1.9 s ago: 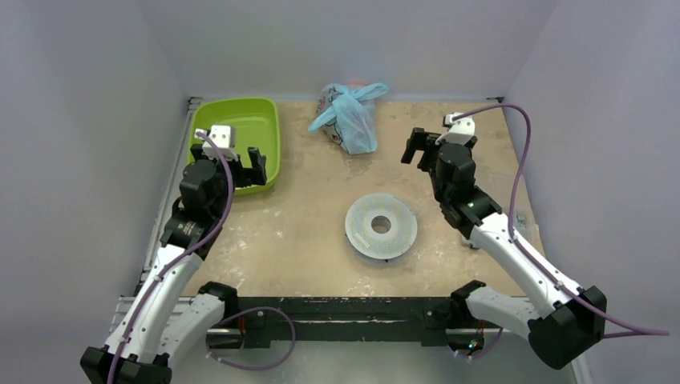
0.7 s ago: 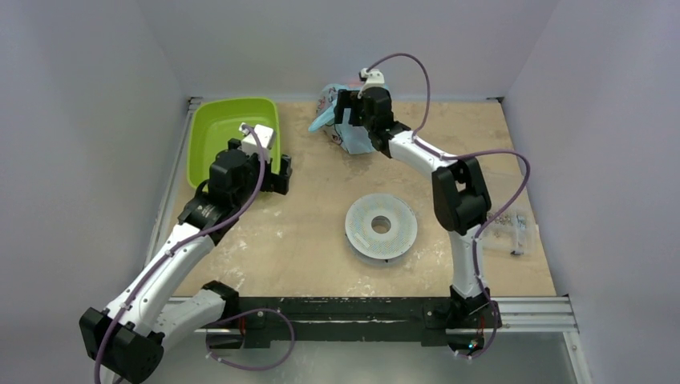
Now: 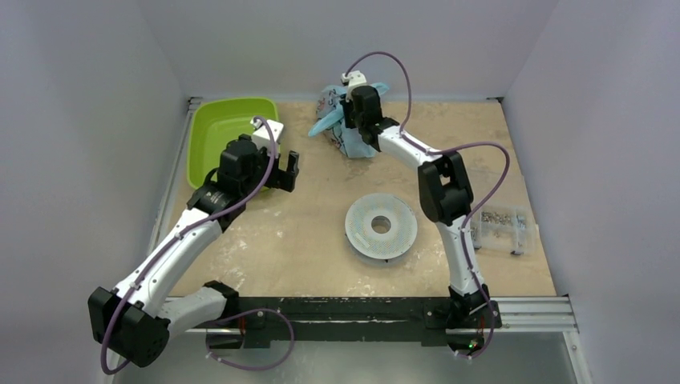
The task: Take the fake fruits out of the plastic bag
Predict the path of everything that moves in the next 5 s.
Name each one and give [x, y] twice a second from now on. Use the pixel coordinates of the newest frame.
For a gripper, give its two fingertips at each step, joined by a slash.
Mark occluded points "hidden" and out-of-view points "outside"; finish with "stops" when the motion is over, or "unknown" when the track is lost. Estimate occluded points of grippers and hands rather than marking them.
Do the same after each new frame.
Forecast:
light blue plastic bag: [347, 120] [340, 143] [331, 169] [326, 182] [328, 184] [329, 186] [329, 189] [330, 188] [333, 181] [343, 169] [332, 191]
red, orange and green fake fruits: hidden hidden hidden hidden hidden hidden [334, 198] [334, 198] [335, 191] [343, 177] [334, 197]
robot's left gripper: [266, 158]/[298, 170] [280, 159]/[309, 172] [283, 160]/[312, 171] [286, 161]/[312, 171] [296, 150]/[319, 154] [311, 163]/[320, 165] [312, 175]/[313, 175] [312, 175]/[313, 176] [313, 172]/[314, 172] [306, 165]/[315, 167] [309, 169]/[330, 175]
robot's right gripper: [345, 114]/[348, 113] [340, 125]/[341, 125] [321, 162]/[322, 162] [314, 172]/[319, 172] [340, 153]/[347, 154] [332, 152]/[340, 154] [322, 148]/[334, 149] [320, 157]/[329, 157] [329, 147]/[330, 147] [348, 131]/[349, 131] [330, 149]/[331, 150]

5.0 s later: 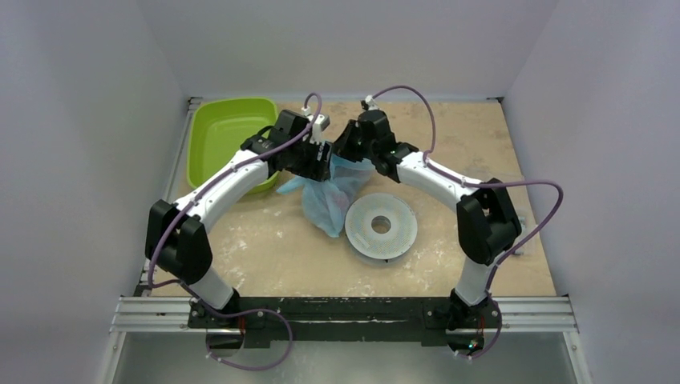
red, orange and green fake fruits: [333, 198] [329, 195] [327, 192] [325, 195] [322, 198] stops
robot's left gripper: [309, 170]/[329, 177] [315, 173]/[316, 173] [314, 168]/[315, 168] [308, 164]/[329, 173] [312, 166]/[325, 172] [319, 171]/[320, 171] [319, 171]/[319, 172] [320, 171]/[321, 172] [306, 162]/[307, 162] [298, 154]/[306, 158] [317, 145]/[334, 153]
robot's right gripper: [329, 149]/[330, 149] [333, 148]/[334, 149] [365, 133]/[366, 134] [361, 135]/[362, 135] [345, 144]/[346, 144] [349, 145]/[356, 145] [340, 163]/[357, 167] [335, 166]/[351, 171] [347, 152]/[348, 153] [351, 149]/[352, 149] [343, 157]/[344, 157]

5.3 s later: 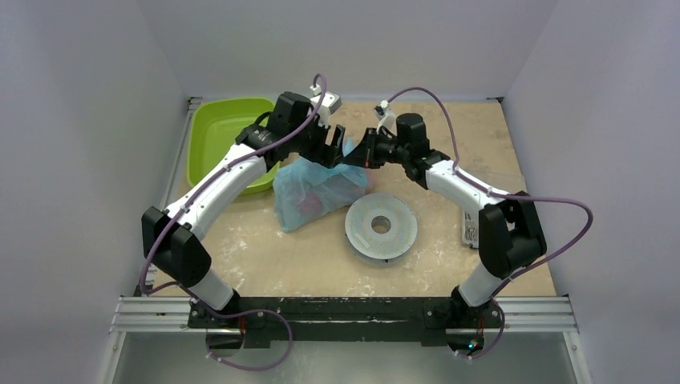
robot's left gripper: [321, 148]/[343, 159] [324, 156]/[337, 162] [310, 161]/[311, 161] [292, 173]/[294, 173] [295, 180]/[296, 180] [298, 183]/[299, 183] [294, 181]/[309, 184] [312, 149]/[338, 163] [321, 164]/[333, 171] [319, 166]/[321, 166] [312, 160]/[313, 161]
robot's right gripper: [343, 161]/[344, 161] [343, 162]/[344, 162] [346, 161]/[346, 161] [358, 156]/[358, 156] [363, 153]/[374, 153] [353, 164]/[370, 164] [356, 165]/[357, 165] [356, 164]/[357, 164] [356, 165]/[360, 165] stops

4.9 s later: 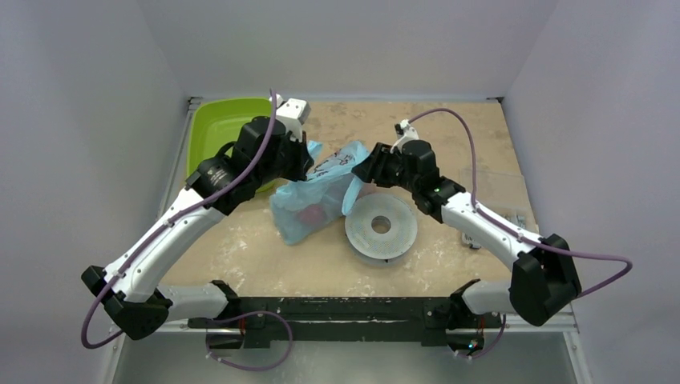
light blue plastic bag: [319, 192] [325, 172] [333, 144] [329, 153] [330, 154] [330, 156] [330, 156] [328, 157] [324, 159] [324, 161] [329, 148]
red, orange and green fake fruits: [315, 208] [324, 193] [335, 170] [330, 168] [330, 168] [330, 168] [330, 168] [330, 168] [330, 165] [325, 155] [324, 153]
robot's left gripper: [312, 161]/[313, 161] [285, 153]/[287, 153] [302, 151]/[303, 151] [316, 163]/[317, 163] [320, 166]/[321, 166] [325, 170]/[327, 170] [325, 170]/[327, 171] [282, 152]/[313, 156] [288, 148]/[314, 141] [303, 164]/[327, 157] [305, 156]/[306, 156]
robot's right gripper: [354, 169]/[365, 171] [351, 118]/[352, 118] [337, 73]/[341, 74] [357, 99]/[382, 104] [329, 130]/[346, 132] [320, 139]/[339, 139] [322, 139]/[331, 139] [322, 142]/[323, 141] [321, 138]/[322, 138] [322, 137]/[323, 137] [353, 107]/[354, 107]

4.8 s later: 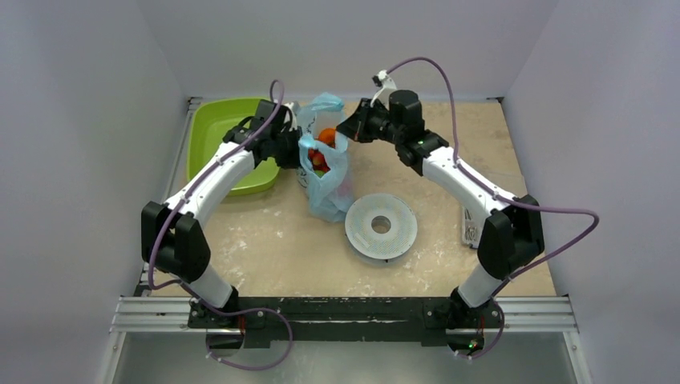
light blue plastic bag: [325, 161] [336, 121] [346, 148] [346, 150] [350, 151] [351, 151] [350, 149] [350, 147] [349, 132] [345, 136] [343, 153]
red, orange and green fake fruits: [324, 153] hidden [333, 145] [333, 144] [340, 143] [343, 144] [344, 143] [343, 143] hidden hidden [338, 143]
robot's left gripper: [308, 165]/[311, 165] [297, 133]/[298, 133] [313, 162]/[314, 161] [299, 165]/[317, 158] [317, 166]/[337, 167] [322, 178]/[342, 177] [335, 186]/[352, 175] [346, 175]/[350, 171] [336, 119]/[337, 119] [340, 141]/[341, 141] [306, 154]/[330, 160]
robot's right gripper: [338, 127]/[339, 127] [363, 55]/[364, 55] [365, 95]/[366, 95] [346, 113]/[373, 113] [340, 121]/[367, 128] [346, 115]/[378, 122] [359, 143]/[386, 144] [365, 155]/[379, 155] [362, 109]/[362, 109] [367, 123]/[368, 123] [359, 172]/[359, 171]

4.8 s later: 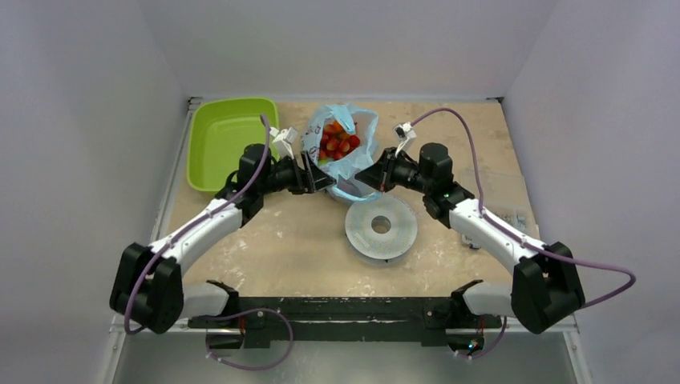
light blue plastic bag: [342, 153] [343, 153] [343, 153] [345, 141] [342, 145] [340, 149] [342, 151] [339, 154] [334, 158] [335, 164] [336, 169]
robot's left gripper: [322, 180]/[335, 180] [296, 111]/[327, 124] [317, 110]/[342, 131] [344, 91]/[345, 92] [320, 105]/[320, 104] [295, 136]/[314, 124] [316, 166]/[339, 160] [312, 178]/[313, 178] [308, 191]/[309, 191] stops
robot's right gripper: [356, 175]/[357, 174] [358, 172]/[359, 172] [358, 173]/[359, 172] [355, 181]/[356, 181] [344, 202]/[345, 202] [344, 202]/[344, 202] [337, 206]/[338, 205] [341, 207]/[347, 207] [330, 163]/[358, 165] [352, 175]/[353, 175] [352, 192]/[353, 192]

